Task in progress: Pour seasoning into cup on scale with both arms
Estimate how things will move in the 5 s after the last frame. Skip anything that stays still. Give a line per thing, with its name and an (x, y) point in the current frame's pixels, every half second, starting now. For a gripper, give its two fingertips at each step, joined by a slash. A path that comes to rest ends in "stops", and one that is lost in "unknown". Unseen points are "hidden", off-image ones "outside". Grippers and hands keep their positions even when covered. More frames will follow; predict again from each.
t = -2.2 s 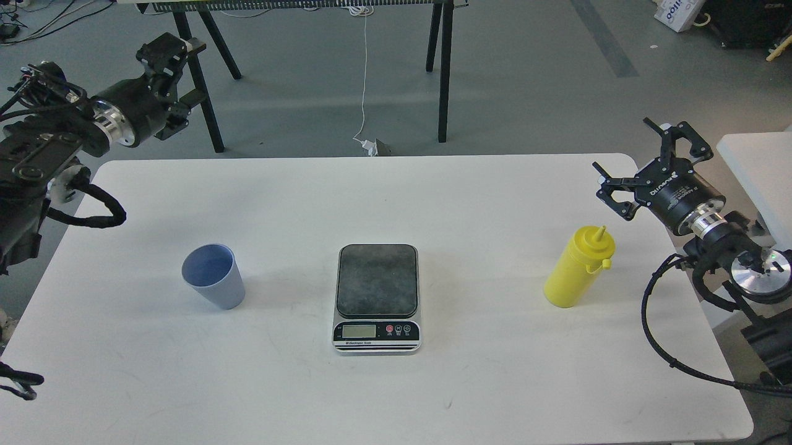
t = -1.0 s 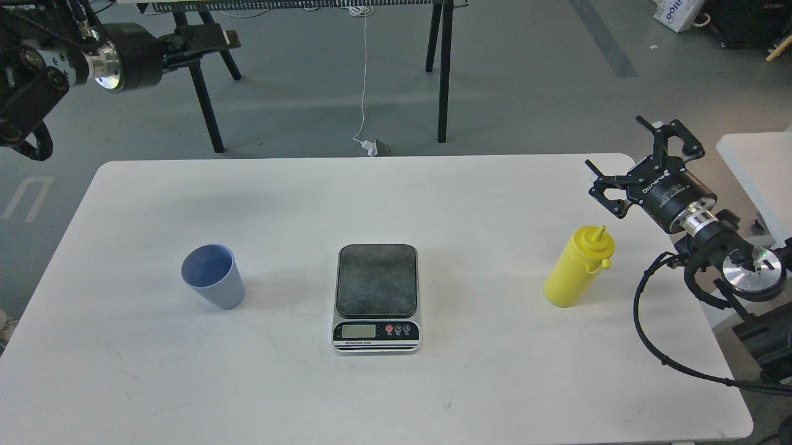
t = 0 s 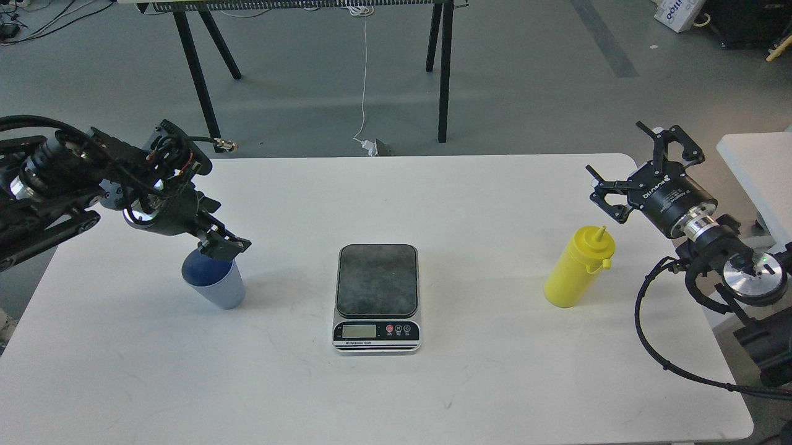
blue plastic cup: (214, 276) (214, 276) (214, 276) (214, 276) (216, 273) (217, 271) (253, 233) (371, 193) (371, 234) (363, 265) (366, 264)
robot's left gripper: (247, 250)/(221, 214) (225, 261)/(197, 226) (209, 265)/(180, 231) (213, 269)/(185, 239) (213, 263)/(200, 250) (208, 259)/(206, 257) (219, 200)/(217, 198) (371, 183)/(370, 181) (351, 238)/(350, 236) (357, 251)/(356, 248) (368, 257)/(356, 233)
robot's right gripper: (635, 128)/(589, 167) (636, 130)/(590, 168) (636, 132)/(590, 171) (636, 137)/(590, 176) (636, 138)/(590, 177) (636, 143)/(591, 181) (637, 146)/(592, 183) (639, 148)/(594, 185) stops

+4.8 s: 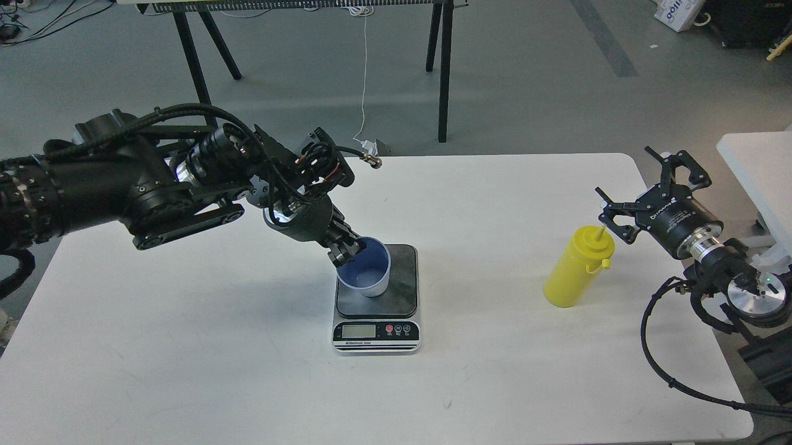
yellow squeeze bottle: (579, 266) (579, 266) (579, 266) (579, 266) (579, 266) (579, 266) (579, 266) (579, 266) (579, 266) (574, 252) (555, 153)
robot's left gripper: (363, 258)/(356, 243) (379, 241)/(355, 209) (369, 134)/(332, 129) (338, 115)/(304, 124) (336, 125)/(302, 136) (332, 136)/(299, 147) (332, 137)/(299, 147) (331, 145)/(298, 156) (329, 155)/(296, 165) (320, 159)/(287, 170) (319, 161)/(287, 172)
robot's right gripper: (644, 153)/(598, 189) (643, 153)/(598, 189) (617, 47)/(574, 100) (747, 76)/(685, 92) (743, 211)/(691, 220) (674, 298)/(629, 309) (628, 293)/(585, 307) (605, 279)/(563, 295) (593, 260)/(552, 279) (554, 253)/(545, 258) (545, 139)/(541, 142)

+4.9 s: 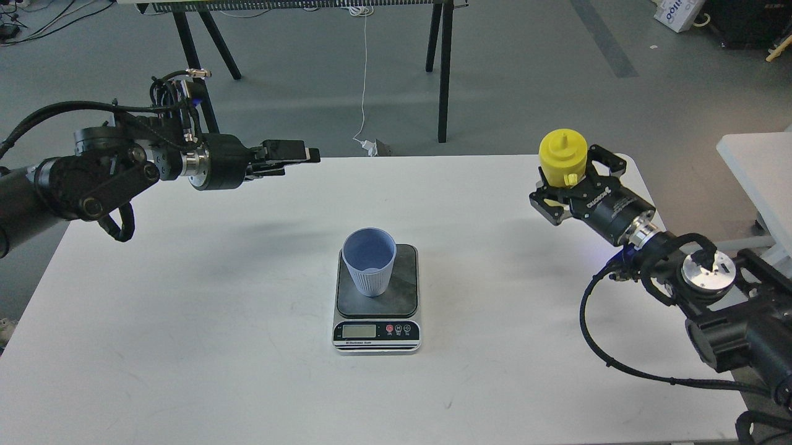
yellow squeeze bottle: (562, 169) (493, 8) (410, 55) (357, 90) (350, 138) (359, 148) (355, 100) hidden (578, 14) (609, 170) (564, 248)
robot's left gripper: (319, 161)/(286, 172) (317, 158)/(286, 171) (296, 161)/(266, 178) (294, 161)/(265, 179) (289, 163)/(260, 182) (288, 166)/(259, 185) (286, 169)/(256, 188) (284, 171)/(254, 189) (284, 169)/(254, 187) (289, 176)/(259, 193) (286, 181)/(256, 199)
robot's right gripper: (543, 165)/(539, 168) outside (378, 36)/(382, 40) (334, 97)/(338, 98) (331, 141)/(336, 141) (342, 149)/(346, 149) (333, 94)/(337, 95) outside (568, 4)/(563, 10) (600, 159)/(595, 162) (543, 240)/(539, 242)

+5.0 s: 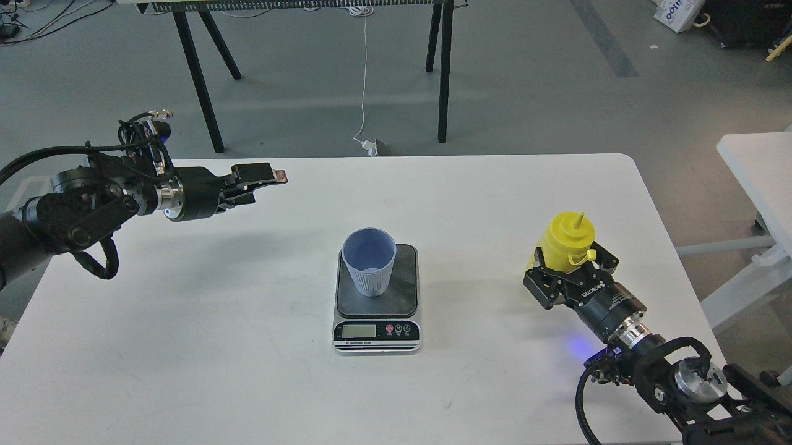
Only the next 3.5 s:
yellow squeeze bottle: (562, 250) (557, 262) (552, 263) (549, 272) stops
robot's left gripper: (286, 181)/(256, 199) (286, 186)/(257, 204) (286, 186)/(256, 203) (287, 186)/(257, 204) (285, 185)/(255, 203) (288, 180)/(259, 199) (286, 177)/(259, 197) (248, 150)/(224, 178)
robot's right gripper: (542, 241)/(538, 243) (541, 253)/(528, 259) (555, 251)/(515, 270) (563, 261)/(523, 285) (576, 292)/(536, 319) (667, 273)/(619, 305) (652, 165)/(608, 207) (622, 141)/(580, 182)

